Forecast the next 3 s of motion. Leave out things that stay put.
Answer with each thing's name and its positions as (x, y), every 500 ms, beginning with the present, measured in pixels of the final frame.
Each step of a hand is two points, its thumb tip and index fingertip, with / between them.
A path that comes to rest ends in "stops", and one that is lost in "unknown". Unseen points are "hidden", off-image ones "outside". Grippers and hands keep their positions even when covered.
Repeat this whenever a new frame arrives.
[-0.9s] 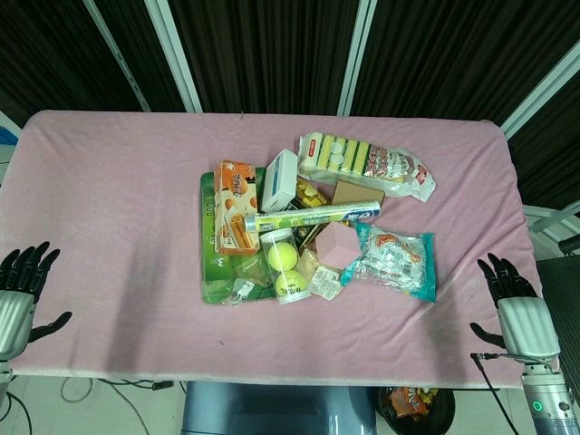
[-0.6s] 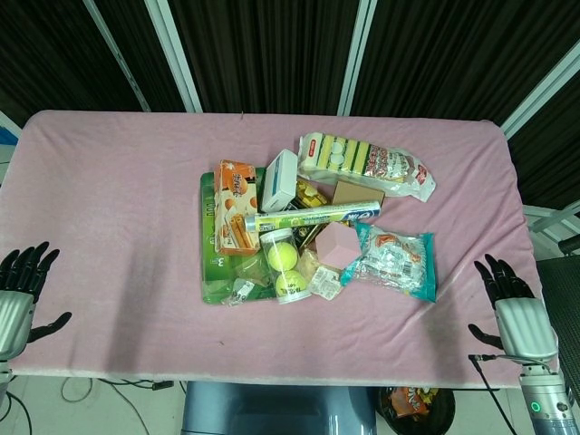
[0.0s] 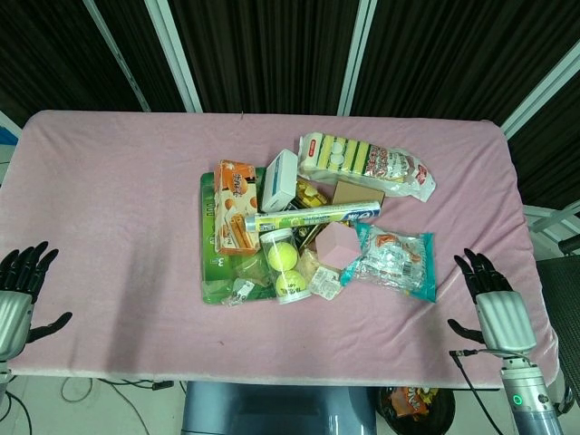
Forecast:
pink foam block: (338, 245) (338, 245) (338, 245) (337, 244) (338, 242) (366, 242) (417, 263)
right robot hand: (449, 321)/(455, 256) (393, 309)/(395, 245) (343, 287)/(350, 227) (332, 273)/(338, 219) (324, 260)/(331, 221) (352, 256)/(359, 229) (402, 282)/(411, 252)

